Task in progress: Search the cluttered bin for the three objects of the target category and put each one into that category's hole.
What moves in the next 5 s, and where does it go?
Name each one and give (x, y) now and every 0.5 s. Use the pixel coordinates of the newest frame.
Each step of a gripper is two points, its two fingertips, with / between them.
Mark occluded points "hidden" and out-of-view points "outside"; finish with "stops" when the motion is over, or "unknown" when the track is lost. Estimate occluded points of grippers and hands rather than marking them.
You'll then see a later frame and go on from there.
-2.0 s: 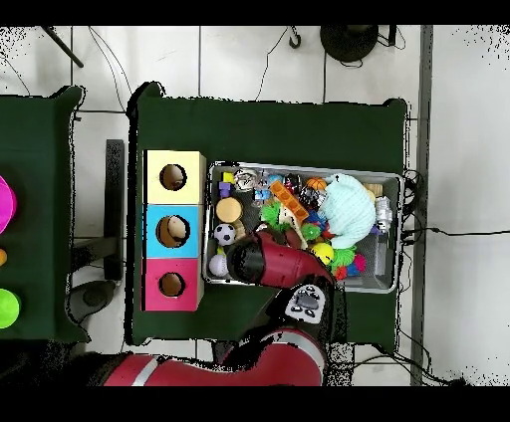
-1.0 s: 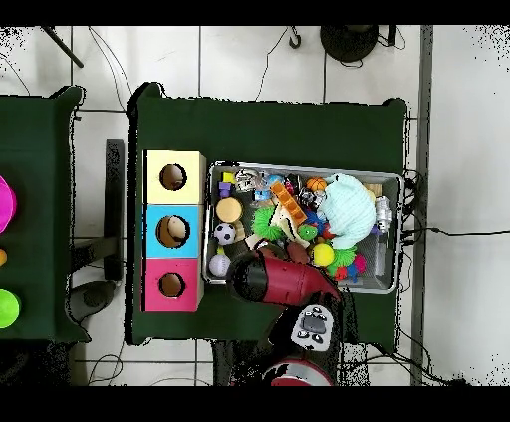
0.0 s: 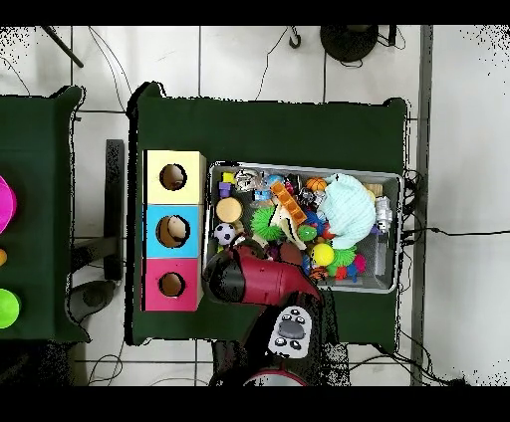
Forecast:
gripper: (256, 237)/(269, 245) (252, 235)/(265, 243) (249, 238)/(262, 245) (244, 244)/(257, 252) (237, 251)/(250, 258) (225, 255)/(238, 261) (229, 254)/(241, 262) (233, 256)/(245, 263) (236, 256)/(248, 264) (241, 259)/(254, 267) (244, 259)/(256, 267)

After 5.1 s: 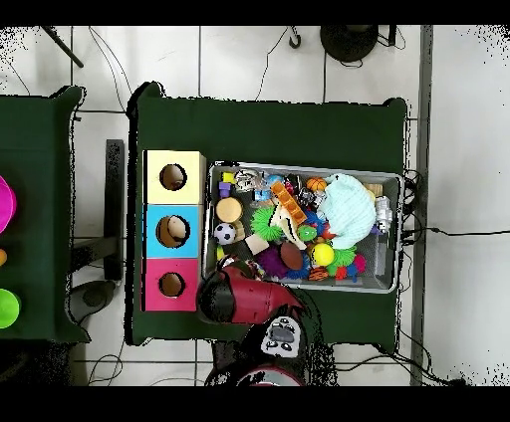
small multicolored toy: (253, 269) (253, 270) (253, 270) (253, 271) (253, 272) (251, 273) (246, 274) (241, 278) (239, 285) (238, 288) (236, 283)
white baseball: (228, 266) (228, 266) (228, 265) (229, 264) (232, 260) (234, 256) (233, 255) (233, 256) (237, 257) stops
gripper: (244, 259)/(256, 267) (244, 258)/(257, 266) (246, 259)/(258, 267) (247, 259)/(259, 267) (249, 259)/(259, 266) (251, 266)/(251, 266) (246, 269)/(246, 269) (238, 275)/(238, 275) (236, 287)/(236, 287) (233, 287)/(233, 287) (232, 280)/(232, 280)

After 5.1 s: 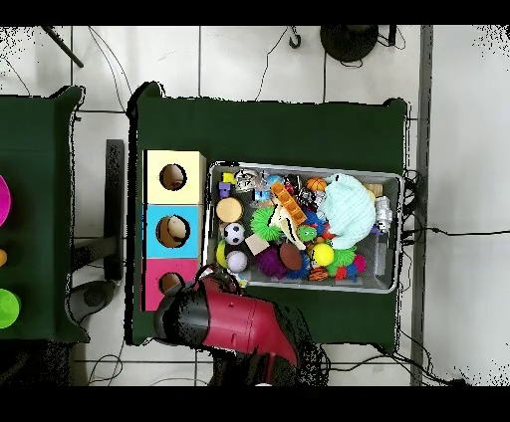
small multicolored toy: (235, 281) (234, 279) (231, 278) (224, 273) (213, 267) (200, 260) (185, 253) (178, 244) (179, 235) (177, 220) (169, 203)
gripper: (231, 279)/(231, 279) (230, 275)/(230, 275) (228, 275)/(228, 275) (220, 272)/(220, 272) (211, 264)/(211, 264) (192, 264)/(192, 264) (178, 253)/(178, 253) (173, 243)/(173, 243) (173, 236)/(173, 236) (171, 222)/(171, 222) (165, 205)/(165, 205)

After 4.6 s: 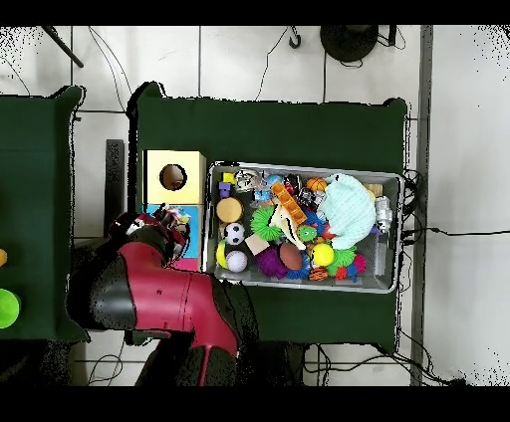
small multicolored toy: (176, 217) (167, 200) (166, 181) (186, 172) (194, 176) (178, 184) (163, 193) (159, 195) (163, 193) (173, 192) (181, 192)
gripper: (170, 214)/(170, 214) (160, 200)/(160, 200) (153, 182)/(153, 182) (183, 170)/(183, 170) (188, 174)/(188, 174) (171, 182)/(171, 182) (151, 193)/(151, 193) (151, 196)/(151, 196) (155, 193)/(155, 193) (166, 191)/(166, 191) (174, 190)/(174, 190)

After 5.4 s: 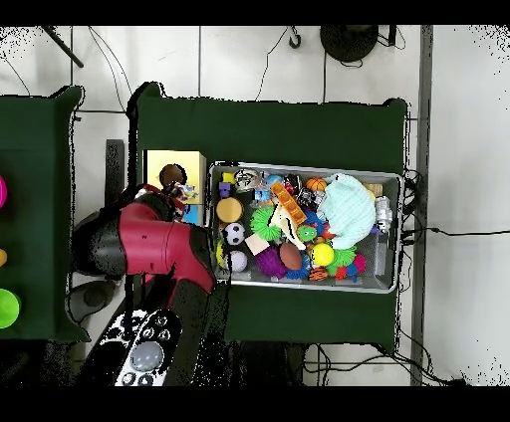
small multicolored toy: (186, 192) (181, 186) (172, 176) (166, 166) (166, 163) (166, 165) (167, 166) (168, 168) (173, 169) (181, 168) (183, 168)
gripper: (178, 189)/(178, 189) (172, 185)/(172, 185) (165, 171)/(165, 171) (159, 161)/(159, 161) (159, 160)/(159, 160) (159, 161)/(159, 161) (160, 163)/(160, 163) (162, 165)/(162, 165) (171, 165)/(171, 165) (194, 170)/(194, 170) (196, 172)/(196, 172)

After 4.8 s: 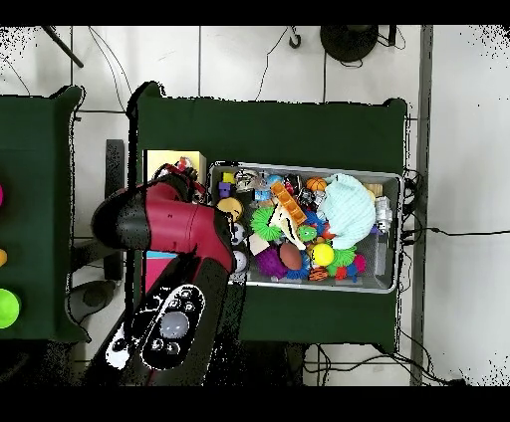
small multicolored toy: (183, 167) (183, 169) (183, 176) (176, 181) (175, 181) (175, 181) (176, 177) stops
gripper: (196, 171)/(196, 171) (193, 174)/(193, 174) (182, 178)/(182, 178) (172, 183)/(172, 183) (171, 184)/(171, 184) (173, 183)/(173, 183) (179, 178)/(179, 178) (182, 173)/(182, 173) (182, 172)/(182, 172) (173, 170)/(186, 176) (175, 171)/(183, 175)

